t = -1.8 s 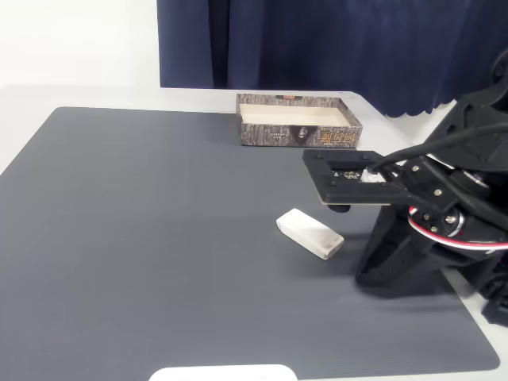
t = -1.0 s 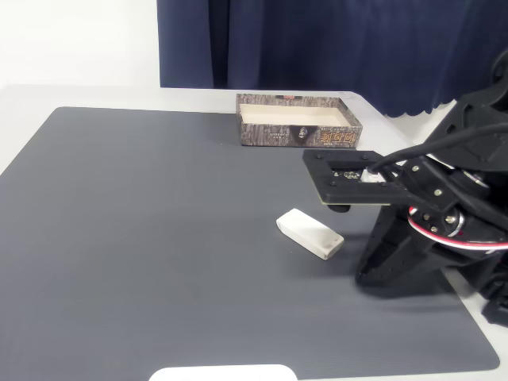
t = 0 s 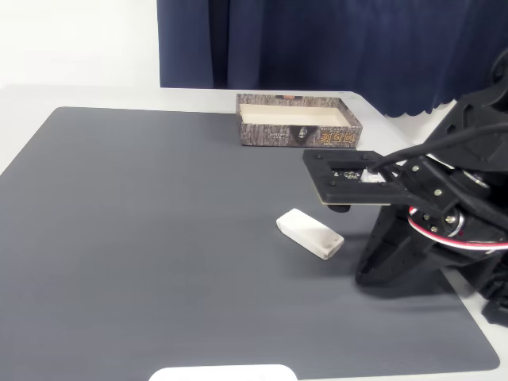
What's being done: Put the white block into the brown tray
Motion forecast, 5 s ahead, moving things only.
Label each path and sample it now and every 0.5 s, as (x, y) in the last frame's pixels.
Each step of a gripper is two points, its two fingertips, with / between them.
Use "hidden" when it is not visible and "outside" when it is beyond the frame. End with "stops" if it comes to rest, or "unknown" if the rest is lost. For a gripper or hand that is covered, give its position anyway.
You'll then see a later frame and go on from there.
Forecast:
gripper: (381, 289)/(381, 289) (382, 290)/(382, 290) (376, 266)/(376, 266) (351, 233)/(351, 233) (335, 223)/(335, 223) (327, 211)/(327, 211) (333, 206)/(333, 206) (328, 204)/(312, 214) (348, 207)/(326, 227) (331, 222)/(309, 243) (320, 226)/(299, 247)

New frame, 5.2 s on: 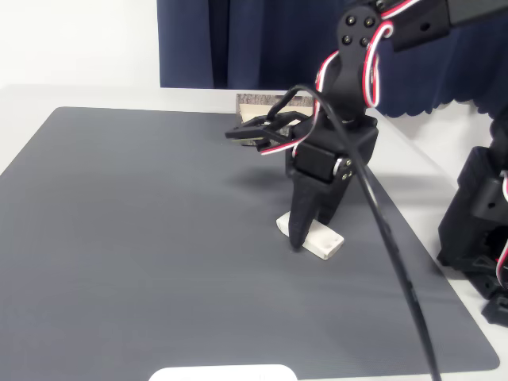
white block: (310, 234) (310, 234) (309, 234) (309, 234) (299, 198) (287, 132) (288, 103) (297, 107) (297, 107) (294, 114) (289, 122)
gripper: (319, 226)/(298, 246) (315, 226)/(299, 241) (316, 228)/(303, 240) (314, 228)/(304, 238) (300, 188)/(291, 196) (287, 119)/(278, 124) (288, 97)/(282, 102) (301, 101)/(295, 105) (298, 100)/(299, 106) (294, 105)/(297, 112) (289, 116)/(292, 123)

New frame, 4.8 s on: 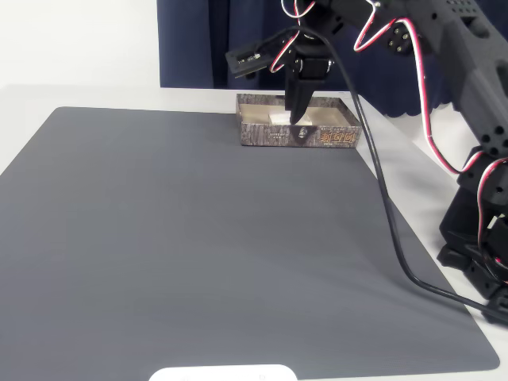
gripper: (289, 115)/(292, 121) (287, 119)/(290, 126) (284, 118)/(291, 133) (276, 108)/(283, 124) (276, 109)/(276, 109) (270, 171)/(270, 171) (326, 248)/(326, 248) (335, 265)/(335, 265) (330, 271)/(330, 271) (346, 276)/(346, 276) (368, 280)/(368, 280)

